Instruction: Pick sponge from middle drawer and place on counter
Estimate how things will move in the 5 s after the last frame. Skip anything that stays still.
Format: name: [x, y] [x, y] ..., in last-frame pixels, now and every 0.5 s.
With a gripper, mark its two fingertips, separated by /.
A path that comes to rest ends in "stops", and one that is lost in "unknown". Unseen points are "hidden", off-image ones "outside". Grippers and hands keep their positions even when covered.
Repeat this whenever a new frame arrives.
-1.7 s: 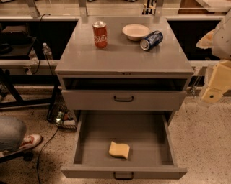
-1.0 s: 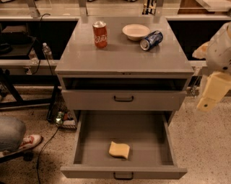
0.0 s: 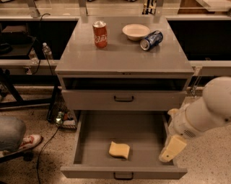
robot gripper with yellow fingers: [161, 160]/[168, 112] [161, 161]/[169, 114] [147, 160]/[158, 119] [128, 160]/[142, 126] [123, 160]/[137, 128] [121, 155]/[134, 123] [118, 153]/[128, 122] [113, 154]/[122, 123] [109, 157]/[117, 126] [110, 158]/[117, 131] [112, 156]/[117, 136]

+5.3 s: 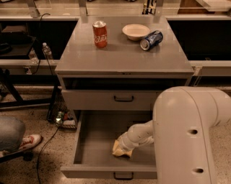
yellow sponge: [122, 149] [124, 146] [121, 139] [128, 138] [134, 136] [141, 122] [148, 106] [151, 97] [153, 96] [162, 80] [166, 62]
robot gripper with yellow fingers: [114, 154]/[117, 140] [115, 150]/[119, 137] [113, 144]/[116, 130] [119, 142]/[122, 128] [126, 141]/[129, 125] [132, 127]/[136, 111] [139, 111]/[144, 94] [142, 104]/[147, 86] [144, 102]/[151, 84] [151, 85]/[160, 67] [155, 69]/[165, 50]

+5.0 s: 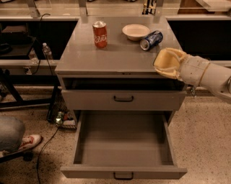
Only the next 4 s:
yellow sponge: [166, 62] [161, 48] [153, 38] [147, 37] [140, 39] [136, 42] [131, 44] [132, 48] [132, 57]
robot gripper with yellow fingers: [155, 69]/[165, 50] [150, 58]/[158, 36] [144, 49]/[148, 27] [138, 49]/[140, 26] [132, 50]/[132, 28] [130, 52]/[127, 32] [126, 54]/[122, 35] [130, 59]/[122, 33] [136, 67]/[122, 25]

